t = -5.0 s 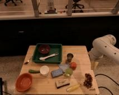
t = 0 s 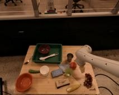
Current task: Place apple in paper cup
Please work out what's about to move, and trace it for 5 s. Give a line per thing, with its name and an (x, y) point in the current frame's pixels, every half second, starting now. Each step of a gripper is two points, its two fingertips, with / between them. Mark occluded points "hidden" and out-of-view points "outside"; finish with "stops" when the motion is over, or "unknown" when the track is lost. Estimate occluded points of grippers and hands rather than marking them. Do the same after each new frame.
red apple: (73, 66) (73, 66) (73, 65) (72, 65) (72, 65) (72, 65) (73, 65) (74, 66) (75, 67) (76, 65) (78, 63)
robot's right gripper: (82, 73)/(75, 62) (82, 73)/(75, 63) (81, 73)/(73, 63) (81, 72)/(73, 63) (80, 72)/(72, 62) (80, 71)/(71, 62) (79, 71)/(71, 62) (77, 69)/(73, 65) (75, 67)/(75, 66) (76, 66)/(75, 65) (76, 63)/(76, 63)

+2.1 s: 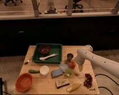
red apple: (72, 65) (72, 65) (73, 65) (74, 66) (76, 67) (77, 65) (77, 63) (75, 63) (74, 62) (72, 62) (70, 61)
robot's right gripper: (80, 72)/(72, 62) (80, 71)/(71, 62) (79, 71)/(71, 63) (76, 69)/(73, 66) (75, 67)/(75, 66) (76, 65)/(75, 65) (76, 63)/(76, 62) (76, 60)/(75, 60) (74, 58)/(73, 58) (71, 57)/(71, 57) (68, 56)/(67, 56)

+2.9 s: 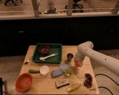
red apple: (78, 63) (76, 63) (74, 62) (72, 62) (70, 61) (68, 61) (67, 60) (65, 60) (63, 59) (61, 59) (59, 58)
robot's right gripper: (76, 63)/(76, 63) (76, 61)/(75, 60) (74, 59)/(73, 58) (72, 57)/(71, 57) (68, 56)/(67, 56) (66, 56)/(65, 55) (64, 56)/(63, 56) (62, 57)/(61, 56) (60, 57)/(60, 57) (59, 58)/(58, 57) (58, 58)/(57, 58)

